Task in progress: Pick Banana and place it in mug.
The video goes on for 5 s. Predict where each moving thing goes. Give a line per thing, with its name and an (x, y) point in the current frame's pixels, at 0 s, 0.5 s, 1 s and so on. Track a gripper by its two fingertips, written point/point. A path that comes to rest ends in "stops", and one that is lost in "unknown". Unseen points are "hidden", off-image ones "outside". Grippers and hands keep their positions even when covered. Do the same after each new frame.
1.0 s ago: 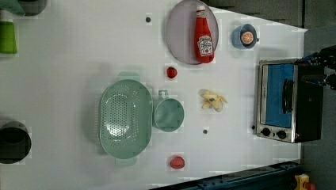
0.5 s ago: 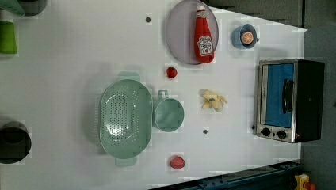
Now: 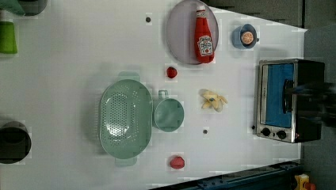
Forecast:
peeled yellow toy banana: (213, 101) (213, 101) (213, 101) (212, 101) (212, 100) (215, 102) (242, 102) (230, 110) (215, 119) (200, 127) (169, 122)
black robot gripper: (286, 91)/(297, 109) (230, 115)/(247, 130) (229, 96)/(244, 104) (215, 99)/(229, 105) (208, 101)/(218, 104) (211, 102)/(219, 104) (237, 102)/(245, 104) (225, 110)/(233, 112) (210, 119)/(218, 121) (194, 127)/(202, 129) (166, 122)/(174, 125)

